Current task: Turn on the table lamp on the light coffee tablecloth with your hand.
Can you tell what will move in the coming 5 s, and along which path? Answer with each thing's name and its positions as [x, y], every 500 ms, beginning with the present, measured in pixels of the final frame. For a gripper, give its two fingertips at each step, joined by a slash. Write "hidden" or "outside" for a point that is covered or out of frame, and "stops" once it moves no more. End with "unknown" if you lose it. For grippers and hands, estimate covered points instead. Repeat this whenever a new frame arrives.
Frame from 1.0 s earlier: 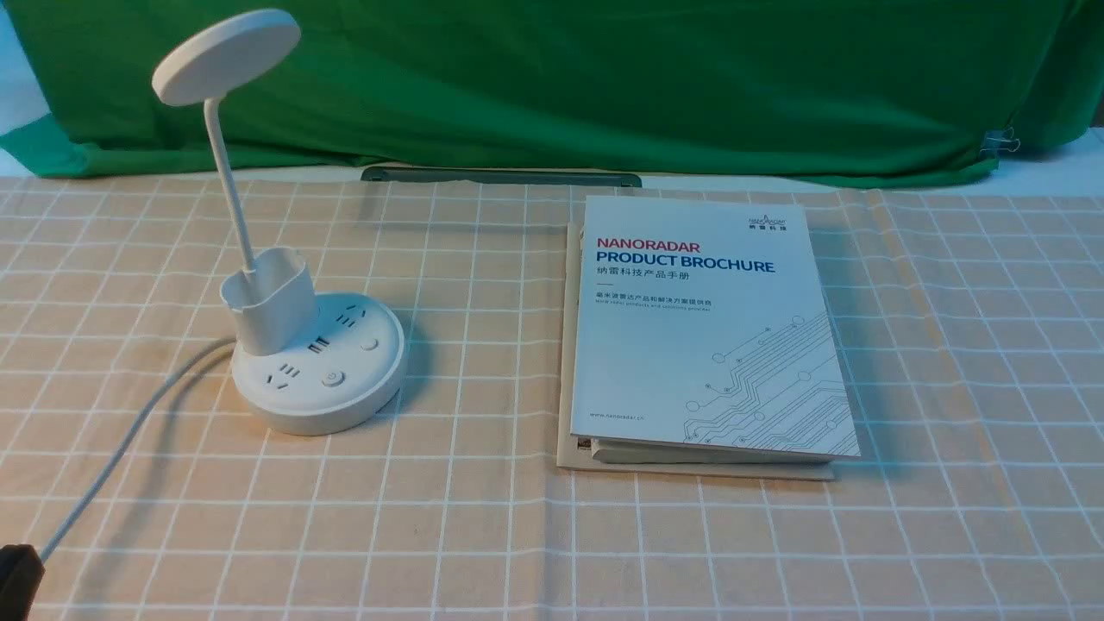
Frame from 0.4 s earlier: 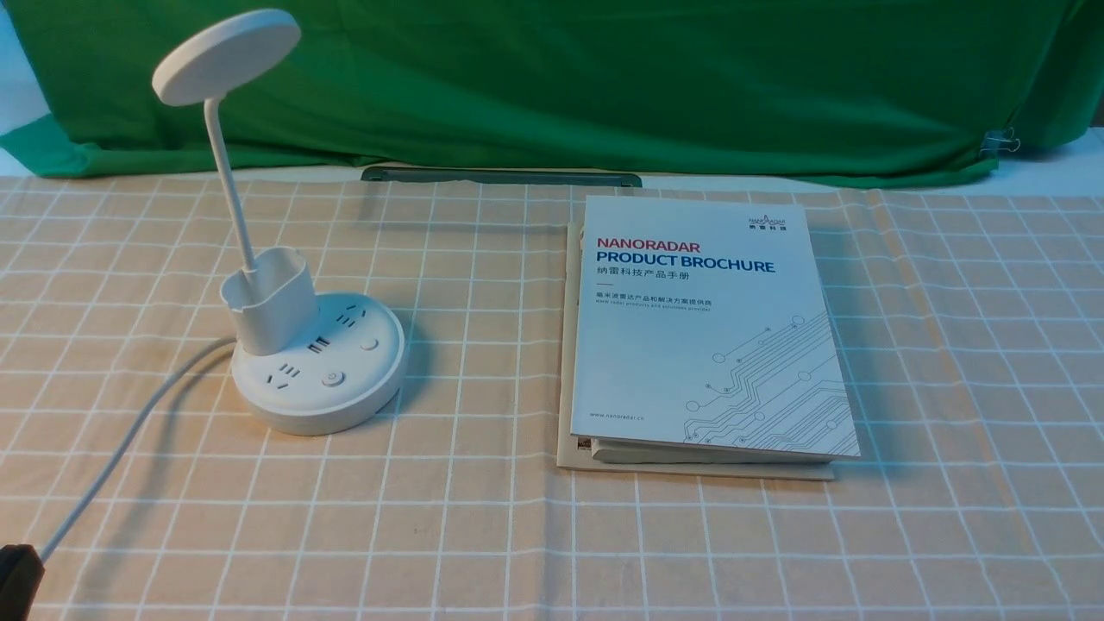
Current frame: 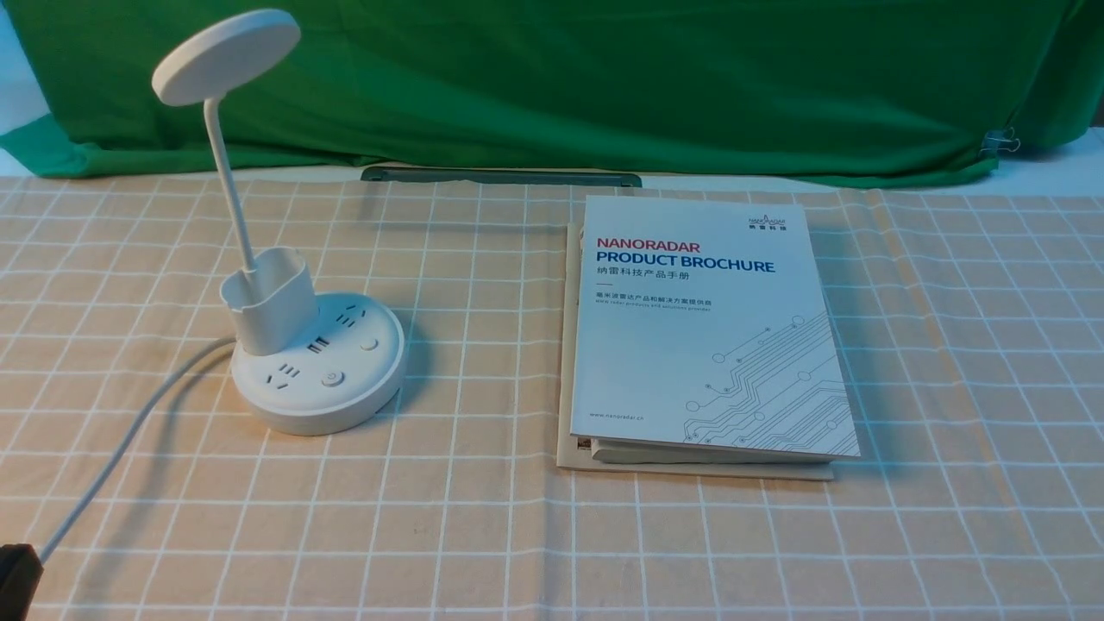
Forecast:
robot's left gripper: [33, 556]/[34, 557] outside outside [87, 322]/[89, 321] [429, 468]/[429, 468] [436, 320]/[436, 320] [408, 322]/[408, 322] [396, 325]/[397, 325] [402, 343]/[402, 344] [418, 353]/[419, 353] [520, 388]/[520, 388]

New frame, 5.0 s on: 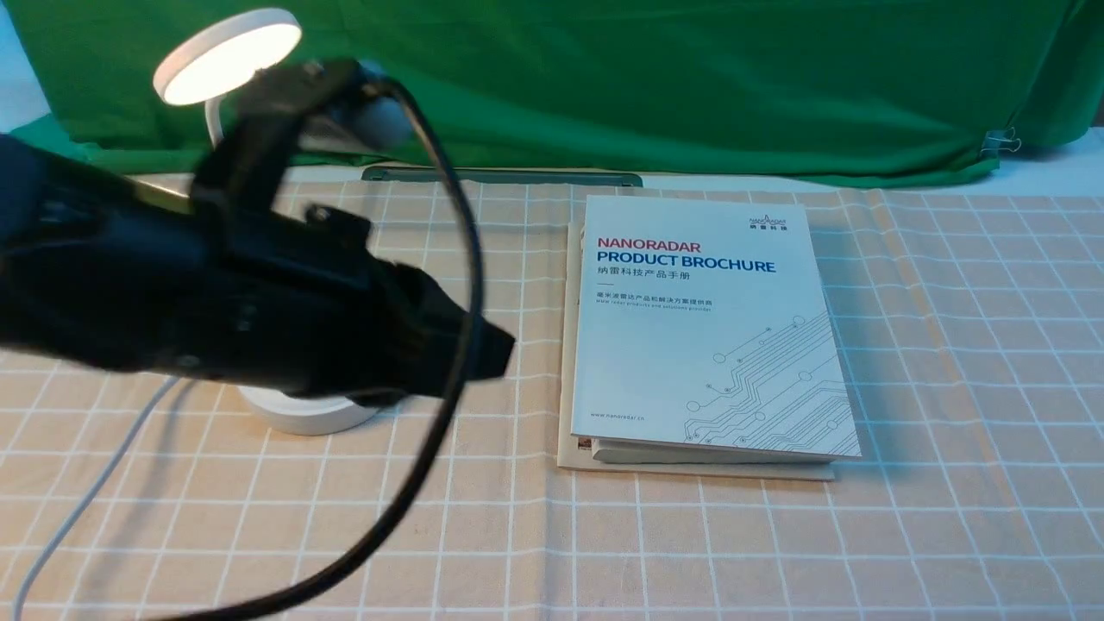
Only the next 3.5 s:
robot's left gripper: [512, 365]/[513, 365] [235, 161]/[236, 162] outside outside [43, 553]/[44, 553] stops

